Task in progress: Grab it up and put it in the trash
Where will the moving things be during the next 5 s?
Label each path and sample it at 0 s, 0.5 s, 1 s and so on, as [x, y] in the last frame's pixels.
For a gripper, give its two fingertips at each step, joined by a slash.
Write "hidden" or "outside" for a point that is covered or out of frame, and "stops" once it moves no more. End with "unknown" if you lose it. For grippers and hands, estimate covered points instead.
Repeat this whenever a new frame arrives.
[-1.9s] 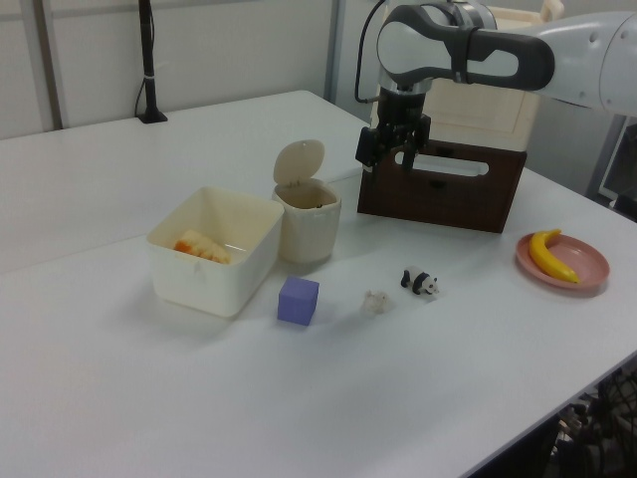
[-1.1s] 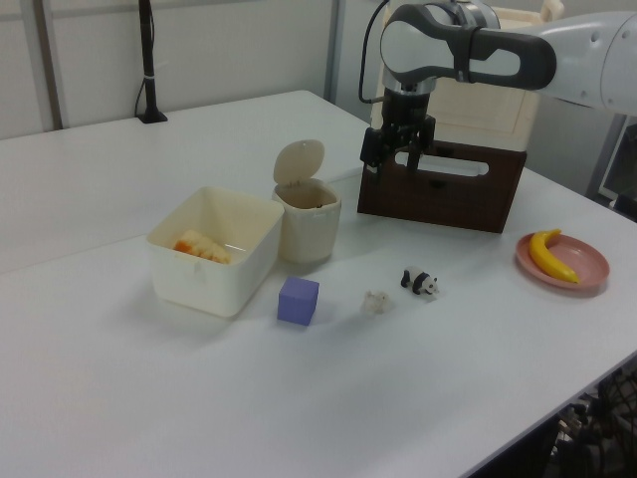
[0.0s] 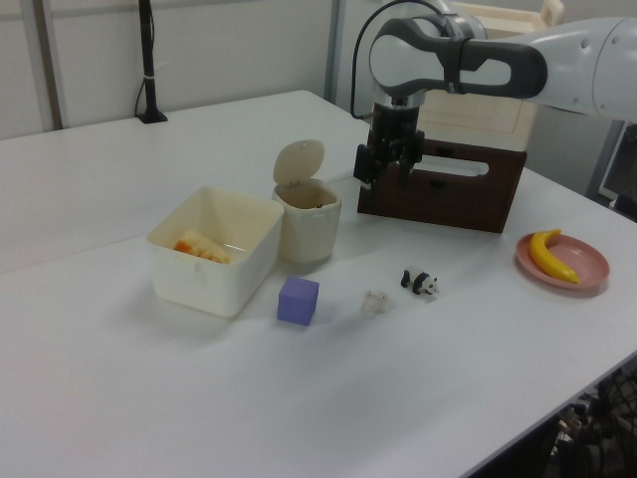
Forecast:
crumpled white paper ball: [375, 303] [375, 303] [375, 303] [375, 303] [375, 303] [375, 305] [376, 305] [376, 305] [375, 301] [372, 279] [354, 226]
gripper: [401, 185]/[370, 198] [398, 203]/[368, 217] [397, 231]/[371, 249] [400, 261]/[377, 281] [374, 289]/[356, 310] [365, 291]/[362, 295] [365, 259]/[362, 263] [383, 276]/[363, 299] [377, 300]/[359, 324] [366, 290]/[364, 292] [346, 220]/[344, 222]

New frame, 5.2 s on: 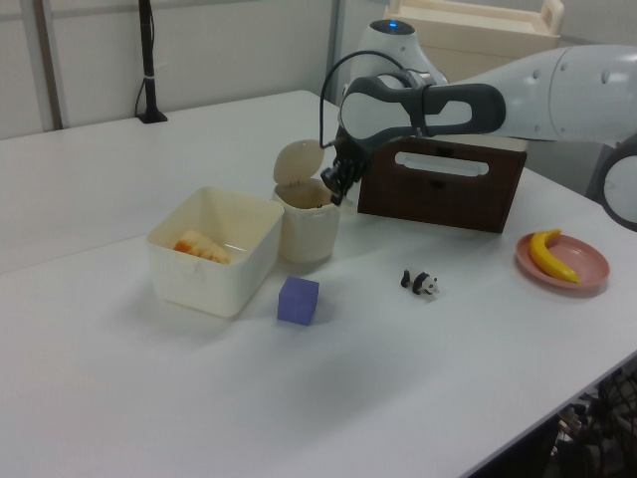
crumpled white paper ball: [346, 204] [324, 209] [319, 248] [329, 295] [328, 293] [325, 294] [314, 305] [313, 305] [317, 302] [311, 302] [310, 299]
purple cube: [298, 301] [298, 301] [298, 301] [298, 301] [297, 302] [297, 305] [296, 313] [296, 314] [298, 313] [290, 322] [283, 325]
gripper: [338, 201]/[335, 202] [318, 189]/[314, 191] [330, 185]/[296, 190] [332, 183]/[295, 188] [342, 212]/[307, 224] [338, 261]/[309, 279] [325, 289]/[306, 303] [315, 292]/[309, 297] [344, 272]/[318, 292] [337, 292]/[311, 316] [330, 295]/[305, 318]

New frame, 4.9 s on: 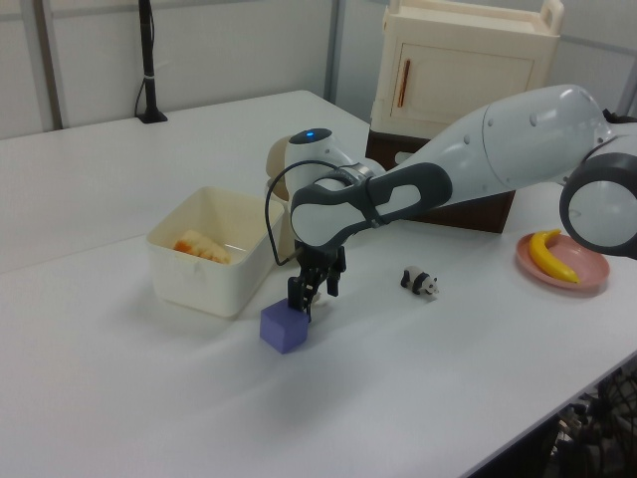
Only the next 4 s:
crumpled white paper ball: [311, 299] [308, 301] [306, 298] [307, 294] [312, 236] [328, 182] [318, 184] hidden hidden
purple cube: [284, 326] [280, 322] [276, 316] [280, 309] stops
gripper: [331, 295]/[306, 319] [326, 291]/[301, 314] [315, 288]/[295, 306] [305, 296]/[301, 301] [309, 238]/[304, 242] [326, 182]/[321, 184] [322, 181]/[307, 185] [338, 172]/[302, 178] [383, 181]/[344, 190]

